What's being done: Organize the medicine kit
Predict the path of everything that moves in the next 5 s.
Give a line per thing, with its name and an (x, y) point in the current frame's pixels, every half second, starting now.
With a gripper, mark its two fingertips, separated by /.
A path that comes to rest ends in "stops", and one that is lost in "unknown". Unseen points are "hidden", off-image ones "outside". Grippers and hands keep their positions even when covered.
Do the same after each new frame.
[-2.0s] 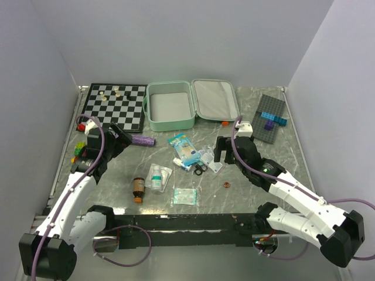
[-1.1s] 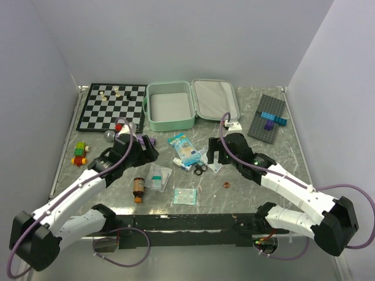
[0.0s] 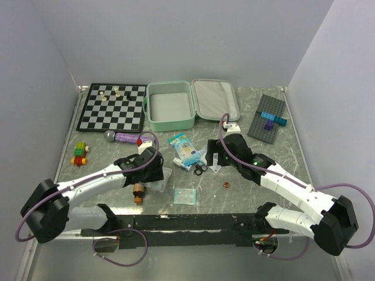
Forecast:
mint green zip case: (192, 105) (192, 105) (192, 105) (192, 105) (192, 105) (192, 105) (194, 107) (201, 118) (206, 125) stops
white roll with blue label: (182, 164) (182, 164) (182, 164) (182, 164) (182, 164) (182, 164) (182, 164) (180, 169) (179, 172) stops
blue cotton swab packet: (185, 149) (185, 149) (185, 149) (185, 149) (185, 149) (185, 149) (185, 149) (188, 162) (191, 171) stops
bag of white wipe sachets: (212, 162) (212, 162) (212, 162) (212, 162) (212, 162) (212, 162) (212, 162) (212, 166) (213, 170) stops
robot's left gripper: (150, 177)/(162, 175) (151, 178)/(160, 177) (154, 128)/(164, 128) (145, 125)/(155, 124) (140, 133)/(149, 131) (137, 131)/(147, 130) (136, 132)/(146, 130) (138, 134)/(147, 132) (147, 127)/(156, 126) (173, 113)/(180, 118) (187, 114)/(191, 121)
robot's right gripper: (207, 156)/(225, 154) (207, 157)/(226, 154) (206, 147)/(226, 146) (192, 120)/(209, 125) (183, 112)/(197, 117) (168, 107)/(179, 108) (169, 119)/(176, 119) (183, 132)/(191, 132) (191, 137)/(201, 137) (205, 120)/(220, 123) (219, 146)/(234, 147)

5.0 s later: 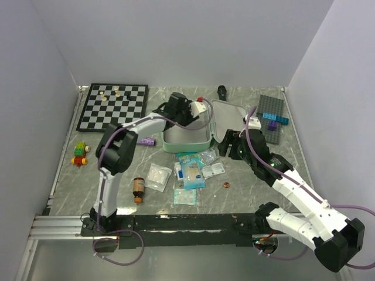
robot's left gripper: (187, 114)/(191, 121) (191, 111)/(193, 118) (192, 103)/(198, 119) (182, 94)/(193, 98) (179, 119)/(188, 117) (181, 116)/(189, 115) (186, 111)/(195, 112) (168, 103)/(183, 102) (136, 167)/(155, 160) (127, 184)/(147, 176) (130, 187)/(147, 182)
robot's right gripper: (219, 146)/(234, 147) (221, 151)/(237, 153) (222, 153)/(238, 155) (221, 153)/(237, 155) (220, 154)/(236, 156) (219, 155)/(235, 156) (219, 156)/(235, 157) (219, 155)/(235, 156) (216, 159)/(231, 159) (216, 163)/(231, 163) (216, 163)/(231, 163)

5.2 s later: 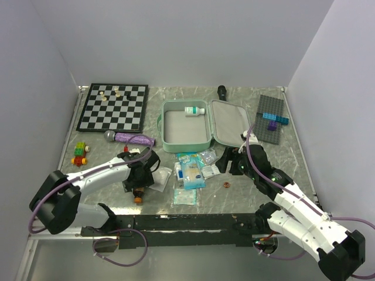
brown bottle with orange cap: (138, 190) (145, 169) (164, 144) (194, 119) (193, 120) (195, 118) stops
robot's left gripper: (132, 190)/(147, 185) (137, 183)/(147, 179) (173, 130)/(179, 124) (193, 119)/(195, 111) (190, 123)/(192, 115) (192, 124)/(194, 110) (183, 119)/(191, 108) (173, 124)/(184, 117) (181, 121)/(191, 115) (186, 121)/(195, 116) (161, 103)/(175, 91)
robot's right gripper: (216, 163)/(231, 163) (216, 162)/(231, 163) (217, 161)/(232, 161) (224, 161)/(240, 161) (225, 163)/(242, 163) (226, 163)/(242, 164) (225, 162)/(242, 163) (224, 162)/(241, 162) (223, 162)/(240, 162) stops

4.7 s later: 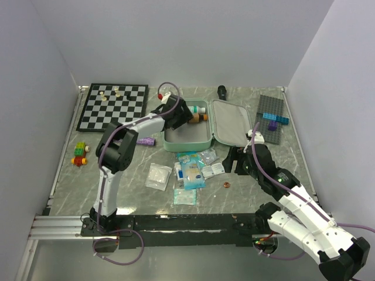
white roll with blue label: (179, 172) (179, 172) (179, 172) (179, 172) (179, 173) (176, 170) (177, 138) (181, 127) stops
robot's left gripper: (181, 123)/(192, 116) (149, 117)/(164, 106) (143, 160)/(158, 153) (168, 167)/(180, 165) (174, 171)/(183, 170) (173, 167)/(177, 167) (177, 125)/(182, 128) (188, 116)/(192, 122) (181, 113)/(188, 116) (170, 127)/(184, 126) (174, 129)/(185, 128)
robot's right gripper: (223, 162)/(240, 163) (214, 165)/(230, 163) (195, 176)/(209, 169) (200, 170)/(216, 165) (206, 168)/(223, 164) (208, 166)/(225, 163) (212, 162)/(229, 159) (219, 162)/(237, 159) stops

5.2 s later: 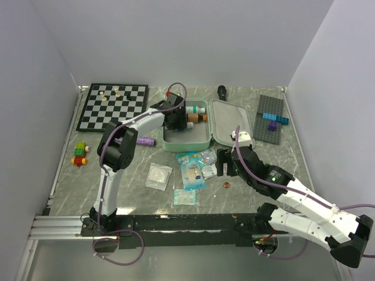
white roll with blue label: (184, 126) (192, 126) (195, 126) (195, 126) (195, 126) (195, 126) hidden (195, 126) stops
blue cotton swab packet: (192, 172) (192, 172) (192, 172) (192, 172) (192, 172) (192, 172) (189, 155) (183, 128) (179, 123) (176, 126) (175, 126)
robot's left gripper: (175, 129)/(186, 128) (186, 125)/(198, 125) (175, 104)/(190, 102) (139, 137)/(155, 130) (132, 146)/(148, 138) (131, 149)/(146, 141) (132, 149)/(148, 141) (132, 150)/(148, 142) (130, 153)/(146, 145) (132, 155)/(148, 147) (135, 154)/(150, 146)
robot's right gripper: (216, 163)/(234, 160) (216, 163)/(234, 159) (213, 164)/(231, 160) (198, 175)/(213, 169) (184, 174)/(195, 169) (190, 173)/(193, 172) (192, 164)/(192, 164) (183, 122)/(183, 122) (176, 120)/(176, 120) (168, 121)/(180, 121) (175, 129)/(177, 129)

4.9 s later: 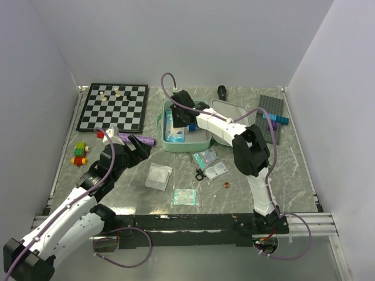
clear bag of white gauze: (159, 177) (159, 177) (159, 177) (159, 177) (159, 177) (159, 177) (161, 178) (164, 179) (166, 179) (168, 178) (179, 135)
robot's left gripper: (134, 154)/(150, 146) (136, 155)/(151, 147) (135, 155)/(151, 147) (133, 160)/(149, 151) (127, 160)/(141, 150) (124, 163)/(137, 152) stops
robot's right gripper: (174, 126)/(177, 125) (176, 133)/(178, 133) (172, 127)/(182, 125) (171, 145)/(183, 140) (157, 176)/(165, 170) (160, 178)/(165, 173) (165, 175)/(165, 175) (164, 175)/(172, 169) (164, 177)/(170, 172) (170, 172)/(170, 172) (192, 122)/(192, 122)

